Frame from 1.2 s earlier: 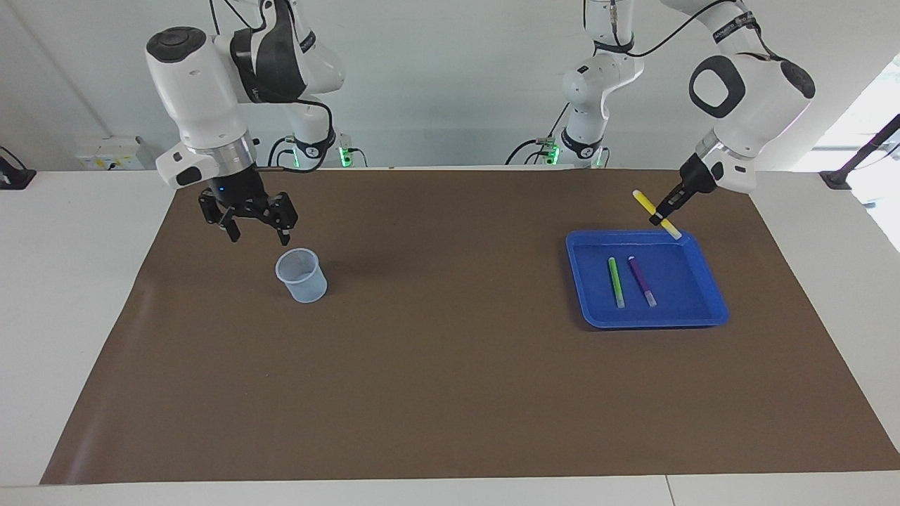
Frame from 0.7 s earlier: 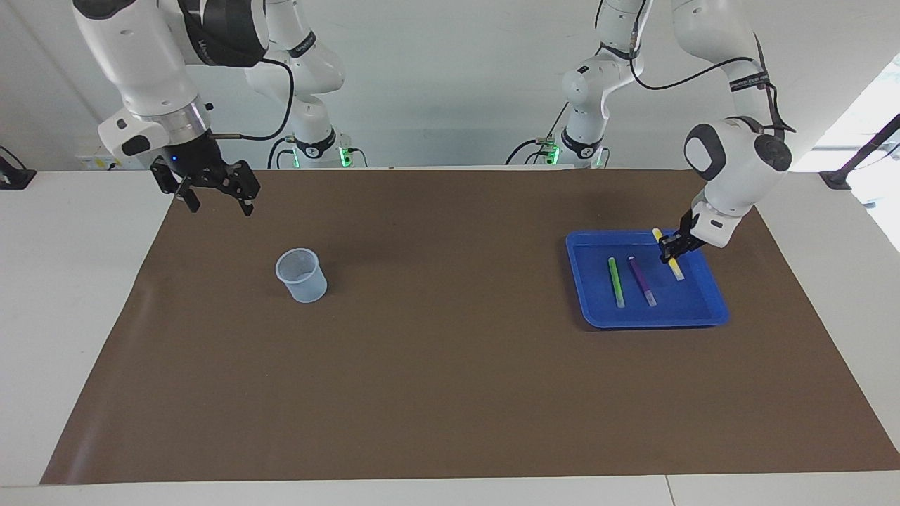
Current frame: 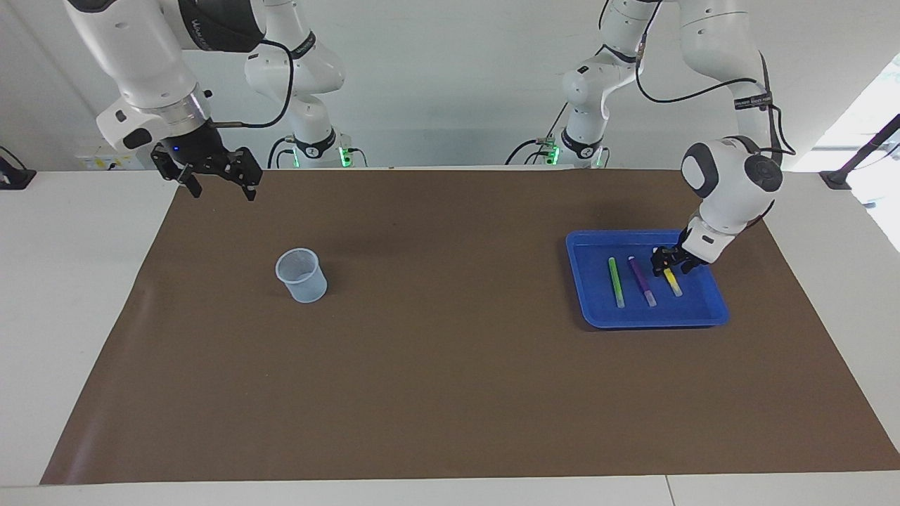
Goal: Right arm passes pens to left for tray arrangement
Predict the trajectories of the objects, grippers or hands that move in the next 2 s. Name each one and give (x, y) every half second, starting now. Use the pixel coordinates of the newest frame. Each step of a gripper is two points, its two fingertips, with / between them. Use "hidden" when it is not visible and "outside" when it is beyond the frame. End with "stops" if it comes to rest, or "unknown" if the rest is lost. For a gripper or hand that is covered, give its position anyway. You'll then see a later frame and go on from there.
robot's left gripper: (660, 274)/(683, 272) (661, 271)/(697, 268) (662, 236)/(702, 233) (655, 177)/(698, 173) (661, 182)/(707, 179)

